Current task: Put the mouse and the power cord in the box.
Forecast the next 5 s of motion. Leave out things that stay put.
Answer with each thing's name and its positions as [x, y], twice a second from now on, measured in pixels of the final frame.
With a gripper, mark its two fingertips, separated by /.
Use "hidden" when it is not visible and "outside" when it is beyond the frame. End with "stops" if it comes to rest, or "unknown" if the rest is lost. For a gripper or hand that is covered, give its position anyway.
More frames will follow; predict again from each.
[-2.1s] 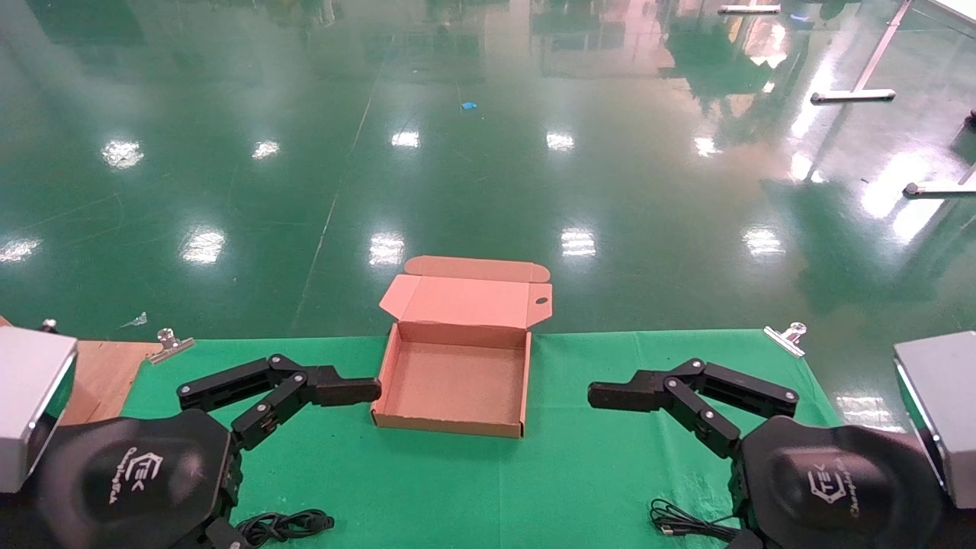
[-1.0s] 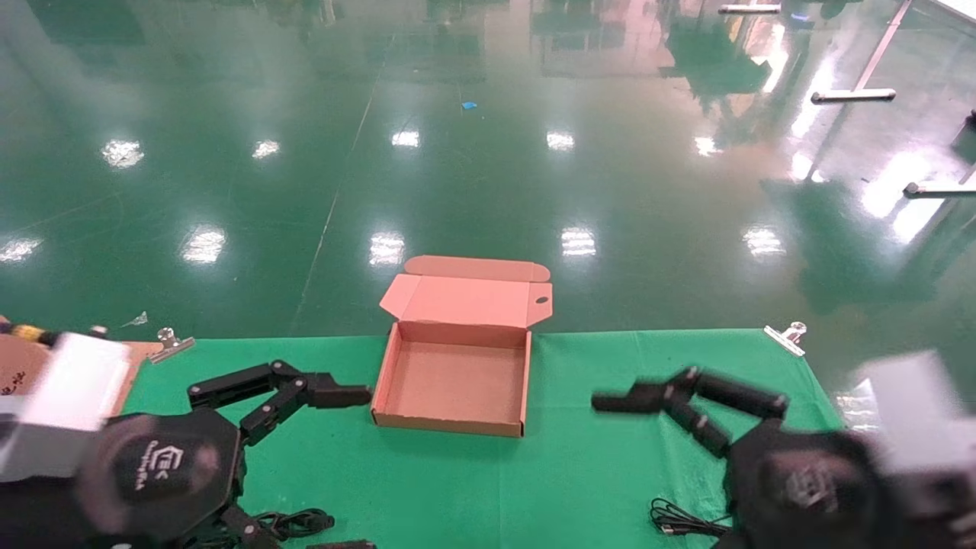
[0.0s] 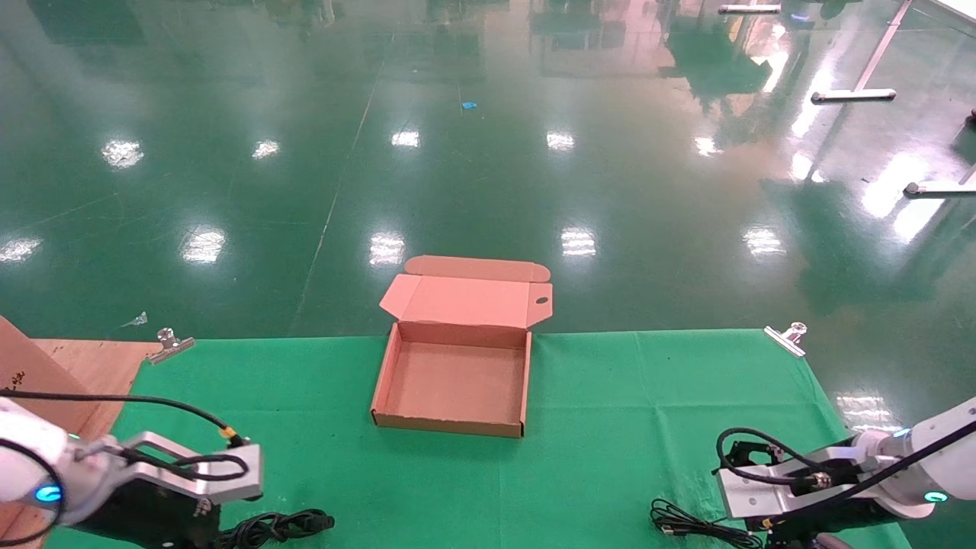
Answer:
black bundled power cord: [268, 531] [268, 531] [268, 531] [268, 531] [268, 531] [271, 528] [279, 505] [322, 414] [411, 328] [404, 268] [448, 305]
black wired mouse: [762, 537] [762, 537] [762, 537] [762, 537] [762, 537] [759, 544] [748, 531] [680, 453] [564, 349] [528, 279] [520, 310]
robot's left gripper: outside/[261, 504] outside/[256, 503] outside/[254, 496] outside/[251, 497] outside/[240, 505] [243, 547]/[242, 525] [246, 527]/[246, 514] [293, 429]/[294, 417] [376, 330]/[375, 319] [378, 283]/[376, 273] [421, 302]/[420, 292]
robot's right gripper: outside/[714, 490] outside/[706, 498] outside/[710, 491] outside/[713, 489] outside/[712, 503] outside/[712, 536] [708, 542]/[706, 535] [665, 441]/[664, 436] [566, 351]/[566, 347] [519, 295]/[519, 290] [516, 297]/[516, 293]

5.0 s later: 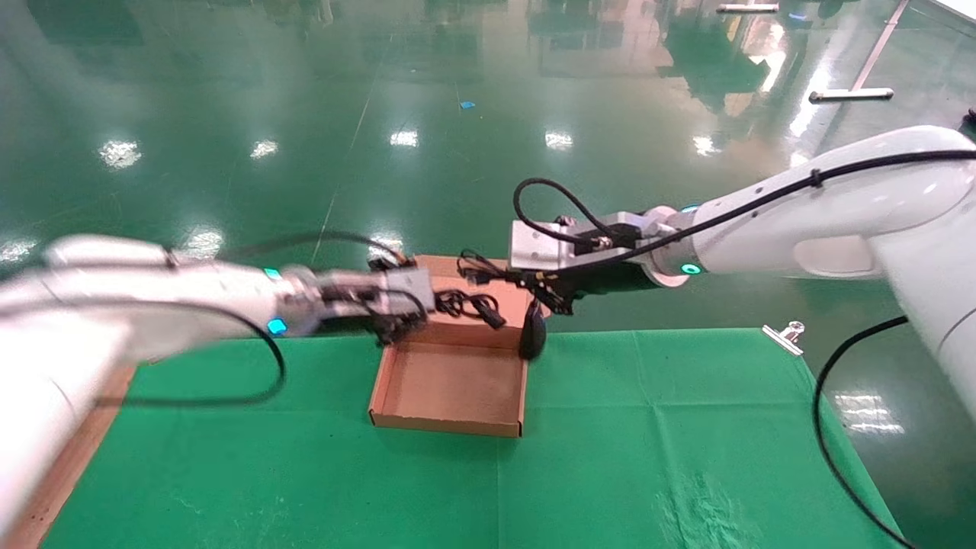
black bundled power cord: [448, 305] [497, 381] [486, 381] [477, 401] stops
black wired mouse: [520, 310] [563, 348] [554, 348] [531, 363] [518, 308] [465, 339] [476, 365] [485, 370] stops
robot's left gripper: [421, 302]/[420, 292] [461, 361]/[461, 350] [465, 374]/[466, 363] [468, 373]/[469, 355] [436, 345]/[433, 310] [394, 362]/[386, 314] [389, 367]/[378, 314] [390, 367]/[378, 314] [405, 359]/[386, 305] [417, 346]/[390, 287] [411, 357]/[383, 287]
robot's right gripper: [516, 297]/[516, 293] [538, 325]/[537, 321] [545, 346]/[544, 342] [527, 344]/[527, 340] [504, 300]/[504, 296] [472, 323]/[472, 319] [468, 366]/[467, 361] [470, 373]/[468, 362] [463, 406]/[462, 373] [454, 446]/[466, 385] [477, 462]/[497, 384]

